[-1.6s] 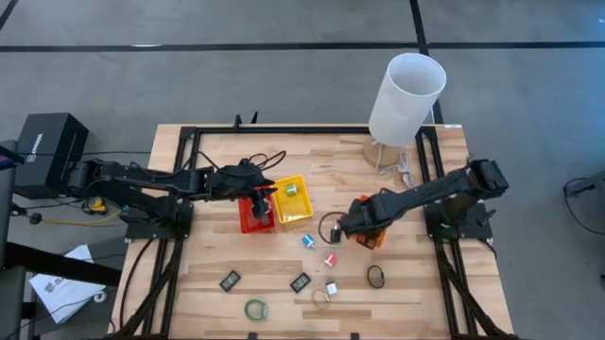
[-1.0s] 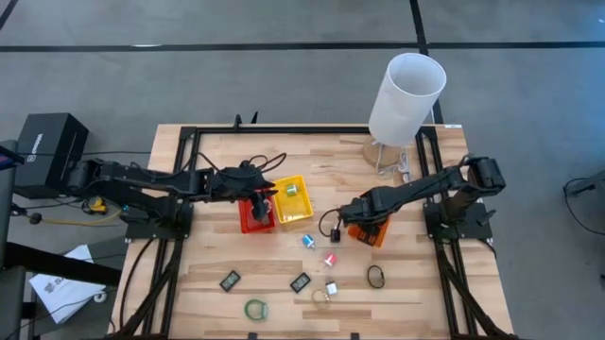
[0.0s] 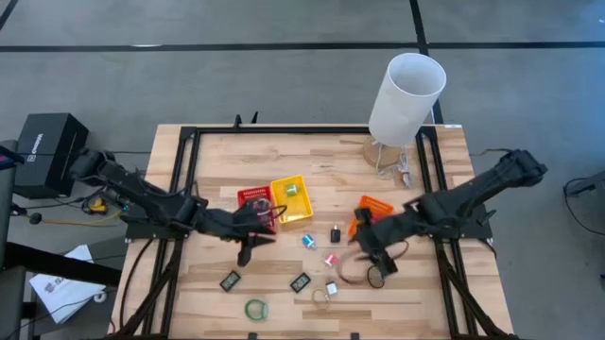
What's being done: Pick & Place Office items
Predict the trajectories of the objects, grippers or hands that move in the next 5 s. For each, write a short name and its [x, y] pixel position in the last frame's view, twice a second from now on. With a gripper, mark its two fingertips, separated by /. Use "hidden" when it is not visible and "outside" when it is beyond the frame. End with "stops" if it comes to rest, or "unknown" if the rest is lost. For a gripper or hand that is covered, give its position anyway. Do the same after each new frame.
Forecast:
green ring: [256, 310] [256, 311] [257, 313] [257, 314] [257, 318] [255, 319] [255, 321] [261, 296] [265, 240] [260, 206] hidden
robot's left gripper: [275, 234]/[275, 240] [274, 275]/[273, 281] [256, 293]/[255, 299] [256, 297]/[255, 303] [262, 302]/[261, 307] [259, 311]/[258, 317] [257, 311]/[257, 317] [269, 291]/[269, 291] [270, 213]/[270, 213] [259, 199]/[259, 200] [259, 195]/[262, 201]
robot's right gripper: [354, 260]/[348, 245] [347, 253]/[343, 239] [344, 243]/[340, 229] [340, 230]/[338, 217] stops

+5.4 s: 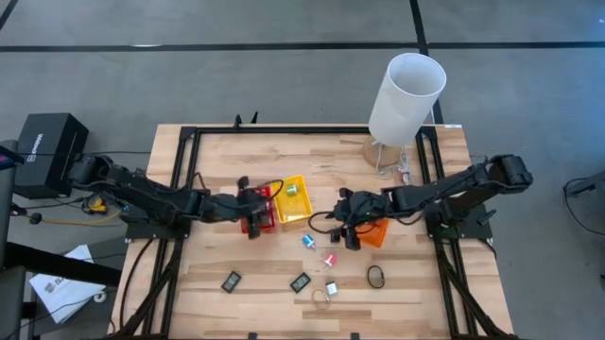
blue binder clip: [308, 242] [308, 242] [308, 242] [308, 242] [308, 242] [309, 243] [309, 246] [310, 245] [310, 233] [302, 196] hidden
robot's left gripper: [273, 200]/[275, 207] [301, 223]/[300, 234] [310, 241]/[307, 253] [313, 237]/[308, 247] [313, 235]/[306, 248] [309, 236]/[302, 249] [313, 241]/[306, 253] [312, 242]/[308, 249] [314, 231]/[311, 239] [301, 189]/[302, 198] [294, 185]/[295, 193]
robot's right gripper: [326, 232]/[325, 219] [343, 229]/[341, 216] [355, 216]/[354, 203] [353, 208]/[353, 195] stops

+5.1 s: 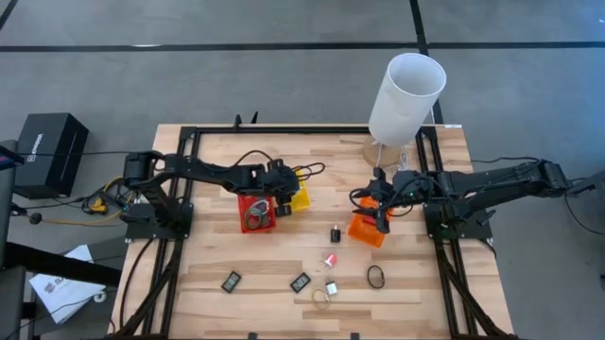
robot's left gripper: [293, 185]/[294, 193] [288, 187]/[290, 196] [289, 184]/[291, 196] [290, 182]/[292, 194] [290, 191]/[291, 201] [298, 227]/[299, 236] [307, 259]/[307, 272] [304, 266]/[307, 284] [301, 266]/[306, 285] stops

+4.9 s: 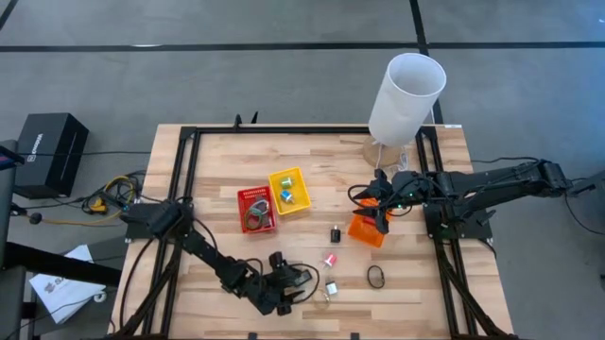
black rectangular eraser: [302, 279] [302, 279] [304, 257] [306, 229] [306, 217] [308, 217] [309, 218] stops
robot's left gripper: [300, 271]/[304, 289] [301, 272]/[302, 284] [301, 256]/[302, 267] [305, 220]/[308, 231] [304, 211]/[307, 221] [306, 211]/[308, 221] [307, 211]/[310, 222] [310, 215]/[312, 226] stops
robot's right gripper: [353, 211]/[353, 199] [353, 211]/[353, 199] [353, 211]/[353, 199] [343, 212]/[344, 200] [331, 234]/[327, 220] [317, 229]/[315, 215] stops

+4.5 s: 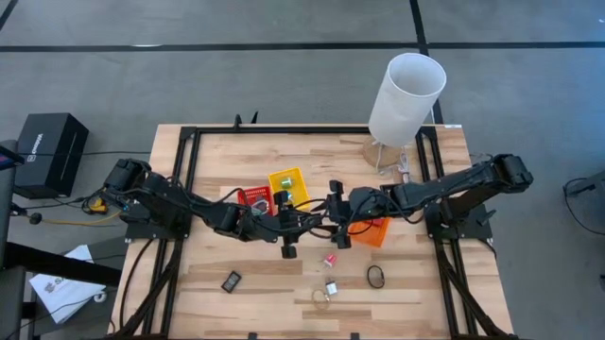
black rectangular eraser: [311, 221] [312, 221] [313, 220] [314, 220] hidden hidden hidden hidden hidden hidden [364, 231]
robot's left gripper: [310, 215]/[312, 226] [311, 214]/[312, 225] [311, 214]/[313, 225] [312, 213]/[314, 225] [312, 213]/[314, 225] [312, 212]/[314, 227] [311, 212]/[314, 227] [311, 212]/[314, 227] [311, 216]/[313, 231] [308, 235]/[310, 250] [318, 263]/[317, 278]
robot's right gripper: [313, 226]/[311, 211] [314, 226]/[313, 212] [315, 227]/[314, 212] [315, 226]/[314, 212] [316, 226]/[314, 214] [338, 229]/[338, 219] [374, 233]/[375, 223] [370, 237]/[371, 225] [369, 234]/[371, 219] [361, 228]/[361, 212] [356, 233]/[353, 216]

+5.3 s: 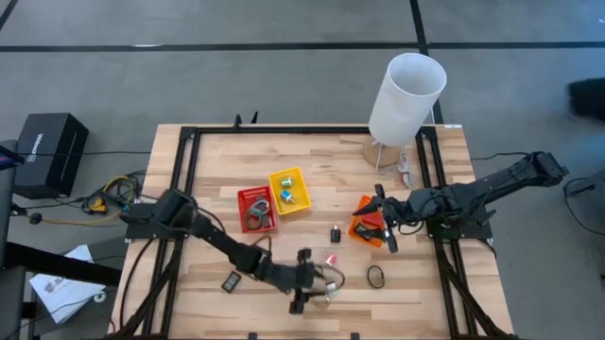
beige rubber band: [320, 298] [320, 298] [322, 296] [322, 294] [309, 290] [306, 289] [303, 275] [299, 259] [291, 243] [275, 231] [260, 219]
robot's left gripper: [327, 279]/[325, 294] [320, 278]/[319, 291] [322, 282]/[321, 294] [322, 287]/[321, 290] [309, 279]/[309, 282] [308, 276]/[306, 284] [307, 277]/[306, 283] [307, 265]/[307, 265] [287, 231]/[287, 231] [257, 196]/[258, 197] [252, 197]/[253, 198]

